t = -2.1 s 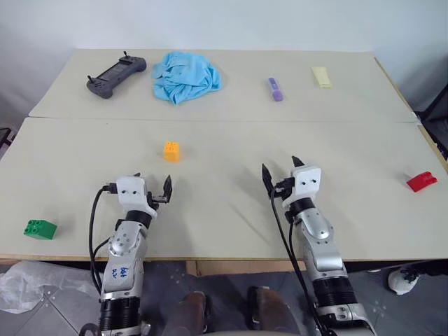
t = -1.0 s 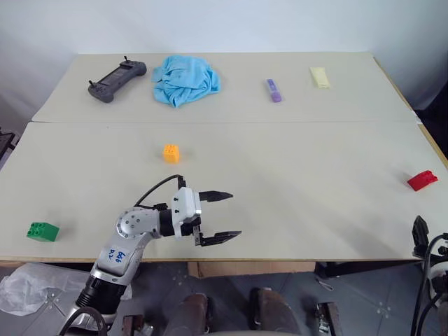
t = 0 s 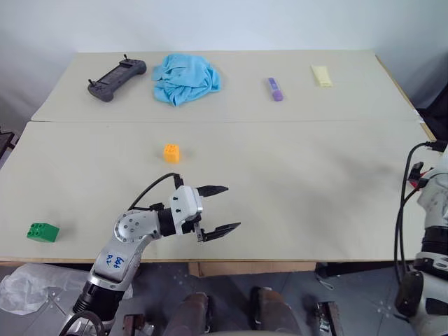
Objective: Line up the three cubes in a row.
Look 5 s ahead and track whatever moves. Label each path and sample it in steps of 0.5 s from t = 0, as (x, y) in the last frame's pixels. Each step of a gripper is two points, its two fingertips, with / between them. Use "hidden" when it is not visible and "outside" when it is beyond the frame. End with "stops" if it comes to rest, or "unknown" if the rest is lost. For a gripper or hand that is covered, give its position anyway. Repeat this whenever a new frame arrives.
red block: (422, 178) hidden (307, 158) (273, 196) (273, 191) stops
green block: (43, 232) (39, 236) (41, 234) (40, 235) (38, 236) (38, 236) (43, 230) (41, 233) (36, 236) (62, 206) (152, 174)
left gripper: (229, 188)/(241, 223) (230, 188)/(243, 223) (218, 188)/(232, 221) (210, 184)/(225, 216) (192, 185)/(210, 214) (121, 197)/(153, 211) (27, 260)/(68, 251) (2, 274)/(42, 261) (13, 250)/(50, 241) (52, 207)/(76, 207) (146, 168)/(159, 181)
right gripper: (421, 162)/(443, 162) (414, 177)/(433, 171) (308, 169)/(316, 155) (277, 204)/(279, 187) (277, 197)/(279, 178) (272, 197)/(271, 163) (245, 213)/(246, 174) (246, 227)/(244, 186) (248, 230)/(245, 189) (257, 227)/(258, 187) (288, 217)/(293, 180)

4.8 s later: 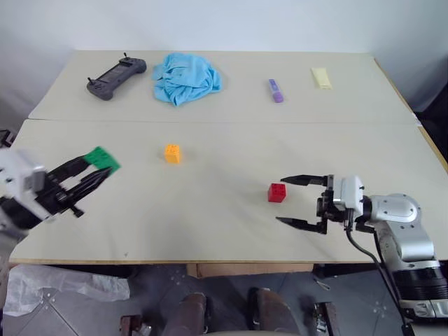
green block: (102, 161) (228, 193) (227, 191) (226, 189) (223, 188) (225, 188) (228, 188) (230, 188) stops
orange block: (172, 153) (166, 154) (166, 154) (166, 153) (164, 154) (167, 154) (170, 153) (176, 158) (184, 170) (192, 182) (192, 184)
left gripper: (92, 157)/(112, 168) (227, 185)/(230, 200) (223, 172)/(225, 194) (219, 160)/(220, 188) (183, 142)/(194, 171) (173, 145)/(191, 162) (162, 147)/(188, 154) (167, 154)/(192, 160) (182, 165)/(196, 175) (197, 176)/(201, 190) (200, 172)/(200, 197)
right gripper: (275, 218)/(280, 180) (307, 217)/(314, 181) (299, 222)/(307, 185) (292, 227)/(300, 189) (279, 208)/(290, 171) (273, 207)/(284, 170) (268, 205)/(278, 170) (268, 207)/(278, 173) (274, 214)/(283, 179) (280, 221)/(289, 186) (284, 224)/(292, 188)

